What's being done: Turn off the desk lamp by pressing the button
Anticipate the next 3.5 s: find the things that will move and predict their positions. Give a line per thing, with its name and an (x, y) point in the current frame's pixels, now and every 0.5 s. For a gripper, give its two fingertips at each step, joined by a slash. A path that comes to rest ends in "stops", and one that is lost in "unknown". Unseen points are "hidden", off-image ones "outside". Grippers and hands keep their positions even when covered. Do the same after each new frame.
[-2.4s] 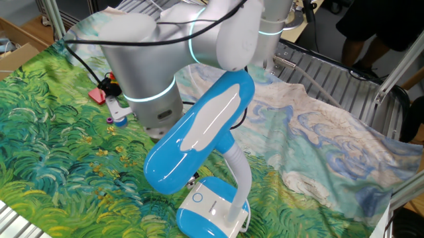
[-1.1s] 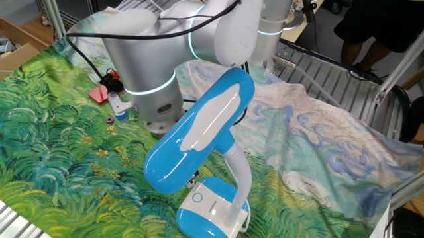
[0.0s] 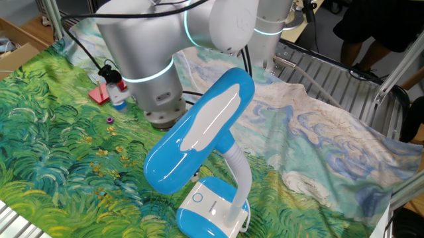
gripper: (196, 180)/(196, 180) (200, 186)/(200, 186) (199, 192)/(199, 192) (198, 198)/(198, 198) (194, 199)/(194, 199) (186, 182)/(186, 182) (180, 165)/(180, 165) (178, 152)/(178, 152)

